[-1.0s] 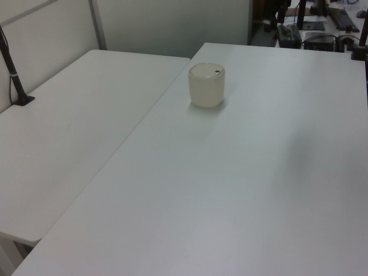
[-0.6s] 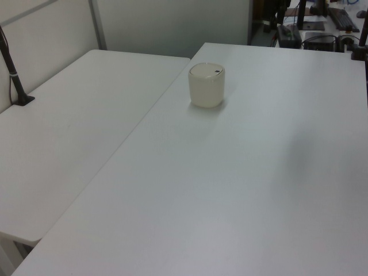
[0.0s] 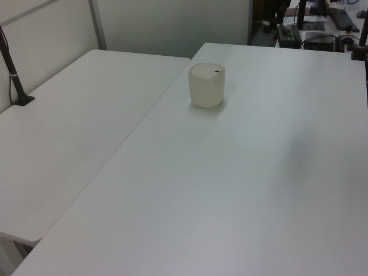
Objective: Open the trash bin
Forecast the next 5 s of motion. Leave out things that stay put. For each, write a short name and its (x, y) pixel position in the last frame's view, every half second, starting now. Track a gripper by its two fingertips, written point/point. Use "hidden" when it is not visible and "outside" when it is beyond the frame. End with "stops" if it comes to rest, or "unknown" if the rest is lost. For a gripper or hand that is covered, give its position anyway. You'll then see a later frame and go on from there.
gripper: (278, 24)/(267, 32) (279, 24)/(266, 32) (276, 27)/(264, 35) (258, 37)/(252, 40) (236, 50)/(234, 51) (222, 50)/(220, 51) (216, 57)/(214, 57) (214, 68)/(212, 68) (213, 70)/(211, 71) (212, 65)/(210, 66) (213, 70)/(211, 71)

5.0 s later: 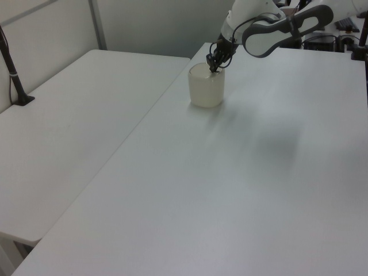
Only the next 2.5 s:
gripper: (213, 70)/(211, 71) (213, 70)/(211, 70) (214, 49)/(213, 50) (233, 34)/(230, 35) (258, 29)/(252, 31) (275, 25)/(260, 32)

